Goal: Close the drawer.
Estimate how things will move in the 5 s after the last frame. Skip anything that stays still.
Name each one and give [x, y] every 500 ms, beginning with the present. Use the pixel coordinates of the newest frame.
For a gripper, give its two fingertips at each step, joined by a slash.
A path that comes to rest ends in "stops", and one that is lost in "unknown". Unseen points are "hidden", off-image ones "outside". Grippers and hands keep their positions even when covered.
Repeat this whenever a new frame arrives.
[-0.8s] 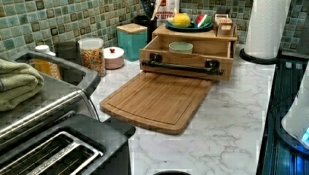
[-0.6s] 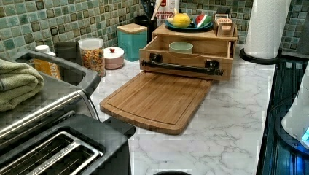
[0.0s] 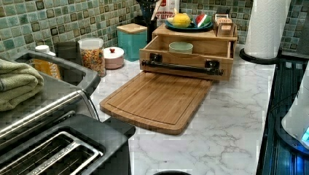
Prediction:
wooden drawer with black handle: [187, 57] [187, 57] [187, 57] [187, 57] [187, 57] [187, 57] [187, 57] [188, 56] [189, 54] [190, 52] [192, 49]
black robot gripper: [147, 22]/[149, 21] [157, 38]/[159, 36] [164, 52]/[166, 50] [165, 64]/[167, 63] [174, 80]/[176, 78] [180, 91]/[182, 90] [185, 91]/[187, 89] [189, 88]/[191, 86] [183, 80]/[185, 78] [181, 71]/[183, 69] [184, 63]/[186, 61]

